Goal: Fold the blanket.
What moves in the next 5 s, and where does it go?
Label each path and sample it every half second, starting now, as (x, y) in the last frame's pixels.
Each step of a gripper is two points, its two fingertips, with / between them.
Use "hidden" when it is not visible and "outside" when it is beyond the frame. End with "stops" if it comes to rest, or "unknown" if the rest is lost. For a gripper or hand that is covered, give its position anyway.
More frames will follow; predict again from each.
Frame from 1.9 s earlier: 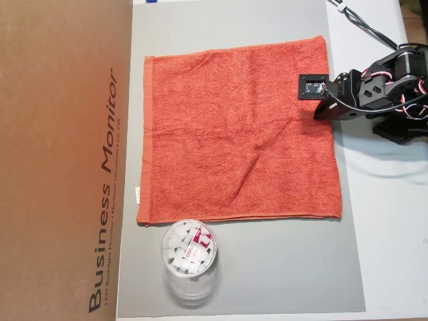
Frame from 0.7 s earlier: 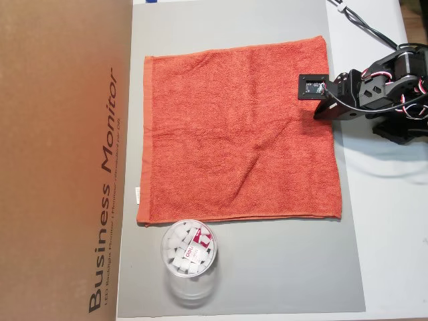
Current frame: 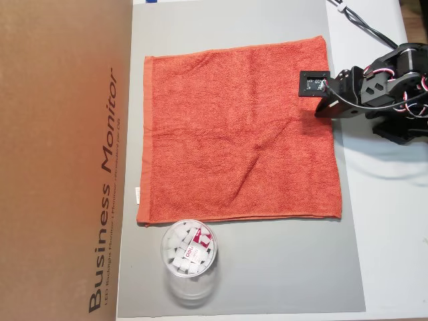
gripper: (314, 112)/(314, 112) (312, 99)/(312, 99) (311, 86)/(311, 86) (329, 76)/(329, 76) (334, 100)/(334, 100) (348, 131)/(348, 131) (354, 159)/(341, 147) (354, 166)/(331, 154) (345, 186)/(323, 177) (348, 205)/(326, 198) (347, 212)/(326, 207)

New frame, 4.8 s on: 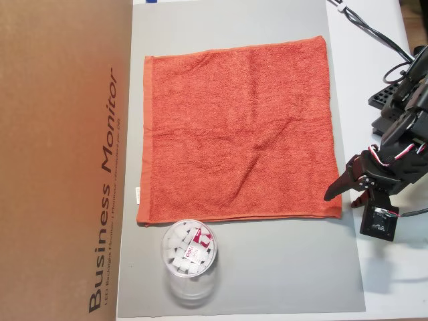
orange towel: (239, 133) (239, 133) (239, 133) (239, 133) (240, 133) (241, 133) (241, 134) (239, 134) (239, 134) (235, 132) (225, 124)
gripper: (349, 210)/(328, 205) (345, 211)/(324, 206) (342, 211)/(322, 206) (339, 217)/(319, 213) (339, 217)/(330, 215) (338, 216)/(337, 215) (329, 212)/(328, 212) (322, 213)/(321, 213) (331, 209)/(330, 208) (313, 187)/(312, 187) (286, 149)/(285, 148)

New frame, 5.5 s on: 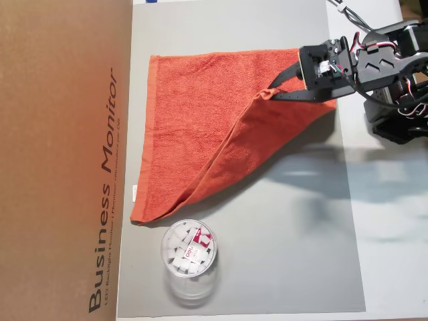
orange towel: (217, 118) (214, 112) (211, 111) (207, 112) (207, 111) (207, 108) (205, 105) (203, 104) (201, 103) (198, 101) (197, 101)
gripper: (267, 93)/(267, 93) (263, 55)/(263, 55) (234, 53)/(234, 52) (210, 61)/(210, 60) (196, 49)/(196, 49) (183, 33)/(183, 32) (170, 28)/(170, 27) (160, 29)/(160, 28) (156, 32)/(156, 32) (151, 31)/(151, 30) (153, 29)/(158, 16)

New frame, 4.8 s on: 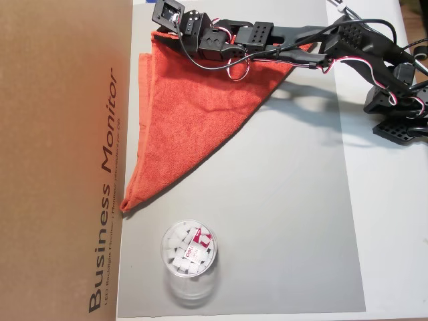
gripper: (153, 31)/(153, 30) (153, 29)/(161, 12) (161, 31)/(168, 14) outside outside outside (265, 5)/(276, 10) (290, 19)/(302, 28) (309, 34)/(321, 43) (305, 37)/(316, 46) (295, 31)/(306, 37)

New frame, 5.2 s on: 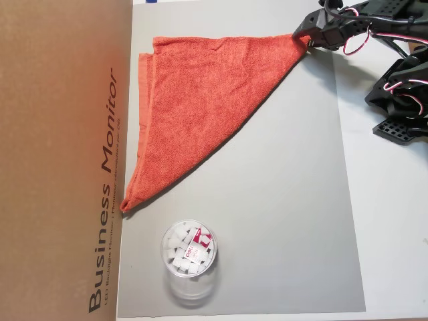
orange towel: (197, 101) (197, 101) (197, 101) (198, 100) (207, 94) (215, 88) (215, 88) (213, 88) (209, 90) (206, 93) (202, 100)
gripper: (292, 35)/(303, 41) (294, 42)/(307, 45) (288, 39)/(300, 42) (289, 39)/(290, 39) (297, 35)/(298, 35) (312, 26)/(312, 26) (300, 0)/(300, 0) (263, 0)/(264, 0) (241, 12)/(241, 12) (230, 32)/(230, 32) (202, 64)/(203, 64)

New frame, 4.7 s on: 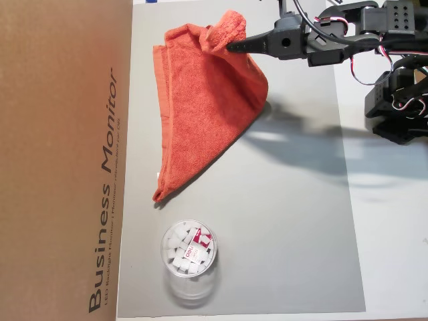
orange towel: (205, 94) (201, 104) (195, 112) (193, 116) (192, 118) stops
gripper: (225, 47)/(225, 46) (194, 77)/(194, 77) (179, 114)/(180, 113) (170, 155)/(170, 154) (169, 169)/(169, 168) (174, 175)/(174, 174) (176, 177)/(175, 176) (174, 183)/(174, 182) (176, 184)/(175, 183) (176, 188)/(170, 181) (176, 188)/(170, 181)

